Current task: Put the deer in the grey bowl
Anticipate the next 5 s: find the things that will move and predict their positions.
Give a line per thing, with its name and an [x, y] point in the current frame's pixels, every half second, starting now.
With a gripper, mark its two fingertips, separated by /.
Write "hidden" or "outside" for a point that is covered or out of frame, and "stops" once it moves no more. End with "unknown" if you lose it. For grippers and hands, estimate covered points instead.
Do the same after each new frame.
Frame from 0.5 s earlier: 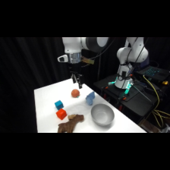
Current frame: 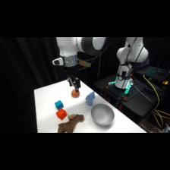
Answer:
brown plush deer: [70, 124] [70, 124] [70, 124] [70, 124] [69, 125] [68, 121] [70, 114] [82, 105] [96, 104] [100, 110] [101, 112]
gripper: [71, 86]/[77, 92] [67, 98]/[73, 106] [71, 112]/[76, 121] [72, 116]/[76, 126] [73, 121]/[74, 125] [71, 119]/[72, 122] [74, 109]/[75, 111] [86, 99]/[87, 101] [100, 98]/[102, 100] [103, 103]/[105, 105] [101, 106]/[104, 109]

